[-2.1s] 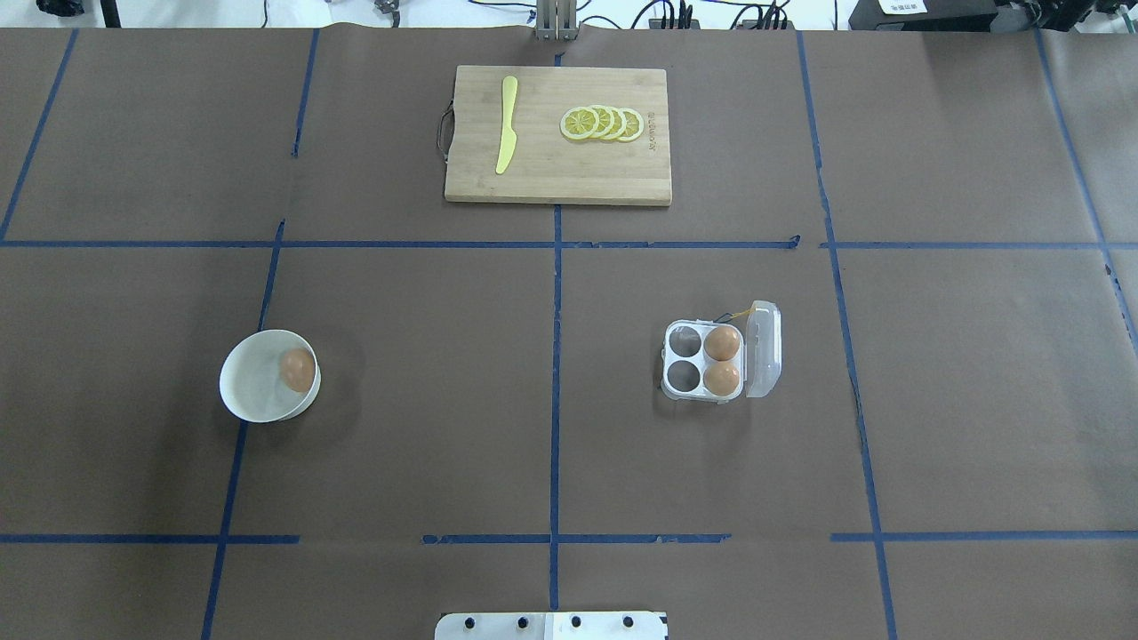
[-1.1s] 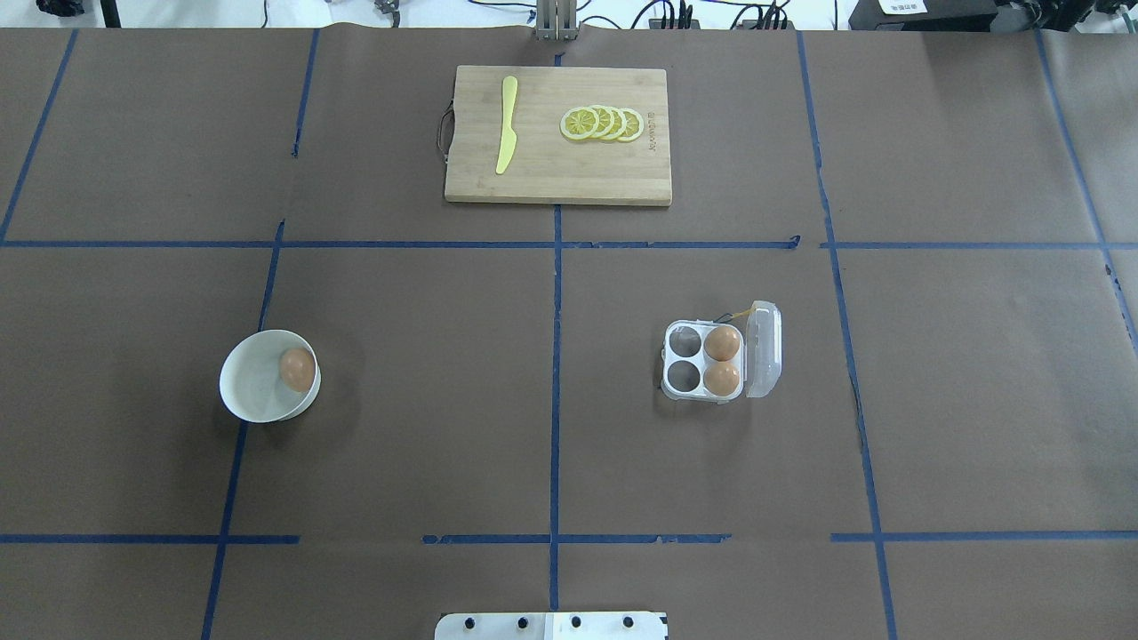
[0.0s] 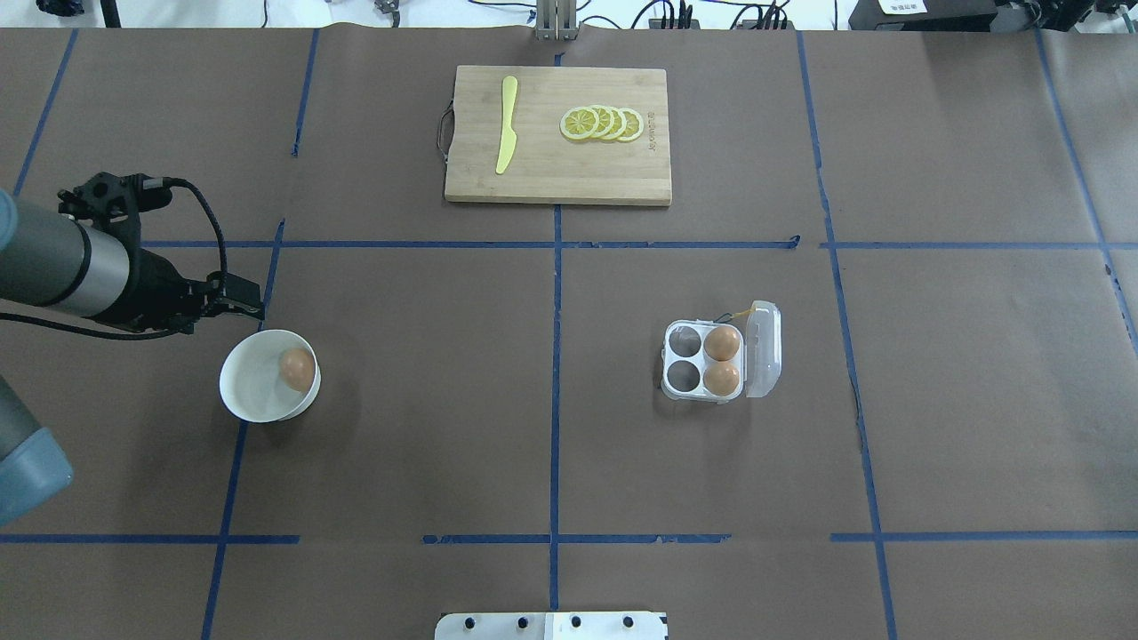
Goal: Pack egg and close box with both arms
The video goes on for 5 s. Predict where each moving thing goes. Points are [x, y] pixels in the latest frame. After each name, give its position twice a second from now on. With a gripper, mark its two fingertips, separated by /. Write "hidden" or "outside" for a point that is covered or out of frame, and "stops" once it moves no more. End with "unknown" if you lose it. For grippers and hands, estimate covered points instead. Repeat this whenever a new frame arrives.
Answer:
brown egg: [297, 370] [297, 370] [297, 370] [297, 370] [293, 372] [284, 373] [299, 364] [338, 347] [377, 330] [582, 343] [668, 342]
robot's left gripper: [198, 326]/[262, 315] [228, 350]/[288, 339] [246, 374]/[301, 364] [256, 376]/[309, 367] [259, 374]/[309, 366] [263, 371]/[302, 365] [262, 365]/[296, 359] [249, 364]/[287, 358] [410, 311]/[446, 301] [574, 331]/[608, 322] [657, 342]/[690, 335]

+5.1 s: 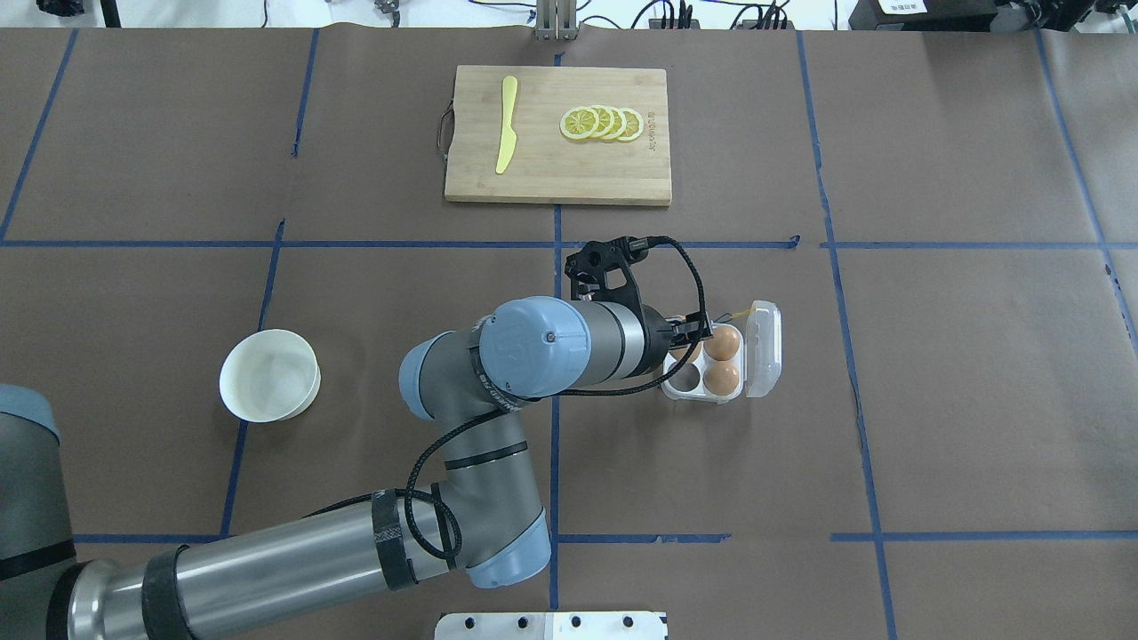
robot's left gripper: [665, 340]/[698, 332] [671, 334]/[705, 326] [648, 326]/[712, 309] [553, 311]/[620, 292] [423, 241]/[494, 221] [282, 156]/[358, 142] [173, 125]/[252, 121] [105, 136]/[185, 145] [2, 151]/[83, 171] outside outside
robot's right gripper: outside outside outside [1057, 226]/[1121, 240] [912, 282]/[944, 289] [852, 352]/[852, 352] [751, 363]/[751, 363] [635, 349]/[636, 349] [656, 281]/[700, 289] [855, 239]/[923, 235] [1086, 238]/outside

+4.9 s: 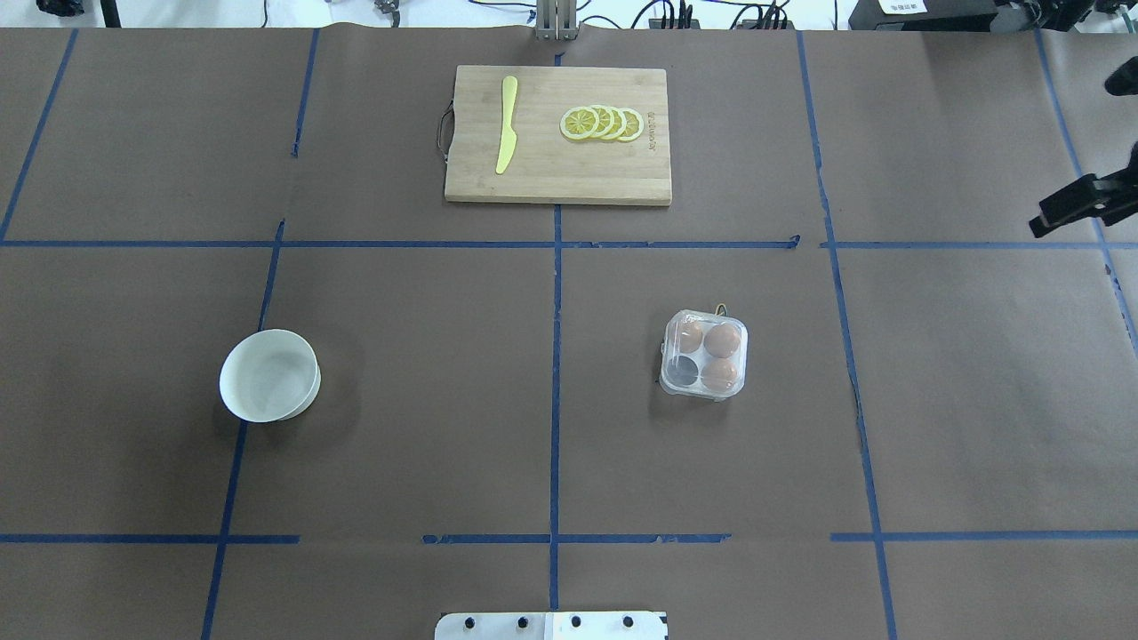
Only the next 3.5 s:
robot's right gripper: [1028, 233]/[1094, 222] outside outside outside stops

